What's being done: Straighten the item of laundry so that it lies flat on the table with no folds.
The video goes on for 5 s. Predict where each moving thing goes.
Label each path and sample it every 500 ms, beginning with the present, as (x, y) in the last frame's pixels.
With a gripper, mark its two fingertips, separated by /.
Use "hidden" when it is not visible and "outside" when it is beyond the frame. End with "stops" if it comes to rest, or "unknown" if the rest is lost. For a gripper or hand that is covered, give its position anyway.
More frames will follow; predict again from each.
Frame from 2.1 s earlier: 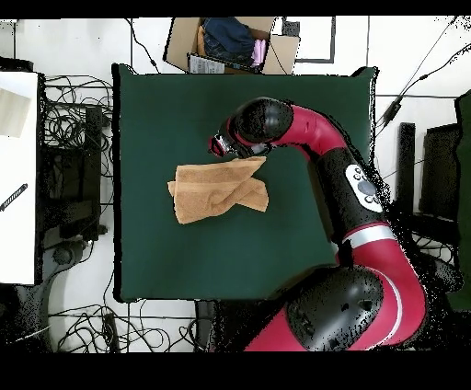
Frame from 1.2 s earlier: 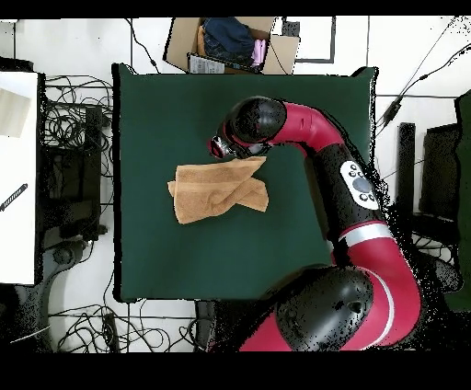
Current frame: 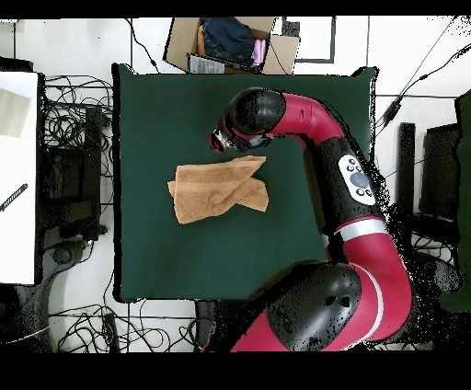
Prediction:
gripper: (216, 145)/(226, 137) (217, 145)/(227, 137) (216, 149)/(226, 141) (215, 153)/(225, 146) (215, 155)/(225, 147) (216, 154)/(226, 146) (216, 155)/(226, 147) (218, 156)/(227, 149) (225, 162)/(235, 155) stops

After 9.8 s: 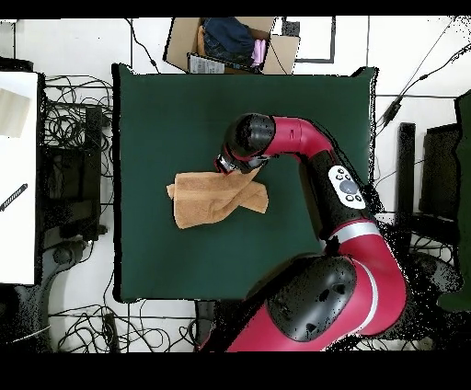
gripper: (222, 170)/(231, 162) (222, 170)/(231, 162) (222, 170)/(231, 162) (222, 170)/(231, 162) (222, 170)/(231, 162) (222, 170)/(232, 162) (224, 167)/(234, 159) (227, 161)/(237, 152) stops

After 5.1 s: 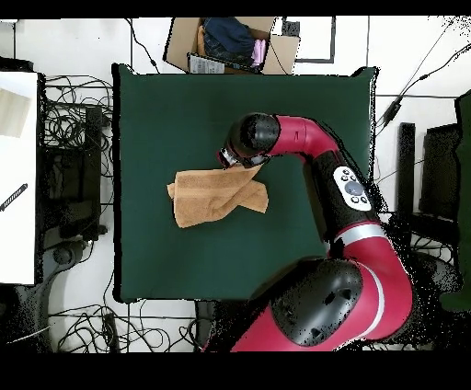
gripper: (225, 160)/(235, 152) (225, 160)/(235, 151) (224, 160)/(234, 151) (224, 160)/(234, 151) (224, 161)/(234, 152) (221, 167)/(230, 159) (217, 176)/(227, 168) (217, 176)/(226, 168) stops

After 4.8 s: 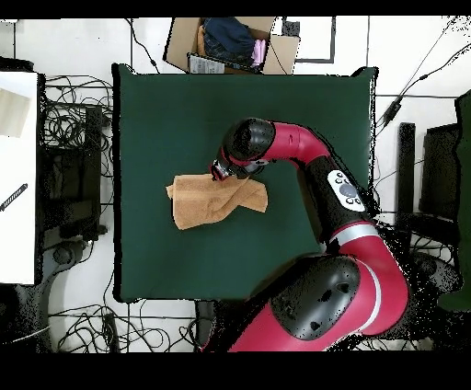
orange towel: (213, 199) (213, 198) (213, 198) (213, 198) (213, 198) (213, 198) (213, 197) (215, 194) (216, 192) stops
gripper: (215, 177)/(225, 170) (220, 174)/(220, 174) (220, 174)/(220, 174) (220, 174)/(220, 174) (219, 174)/(219, 174) (219, 173)/(219, 173) (220, 173)/(220, 173) (223, 170)/(223, 170) (224, 167)/(224, 167) stops

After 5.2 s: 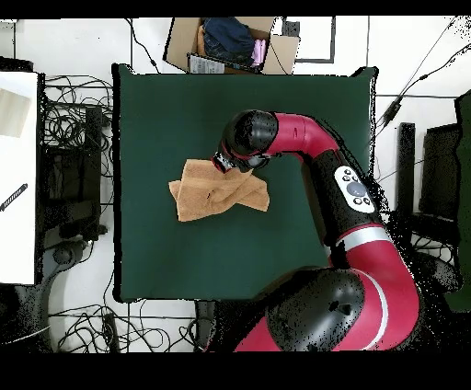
orange towel: (218, 189) (218, 188) (218, 187) (218, 185) (219, 182) (219, 177) (218, 174) (218, 172) (218, 168) stops
gripper: (225, 163)/(225, 163) (226, 162)/(226, 162) (225, 161)/(225, 161) (226, 158)/(226, 158) (227, 154)/(227, 154) (227, 148)/(227, 148) (226, 139)/(226, 139) (225, 137)/(225, 137) (226, 128)/(226, 128) (226, 125)/(226, 125) (226, 123)/(226, 123)

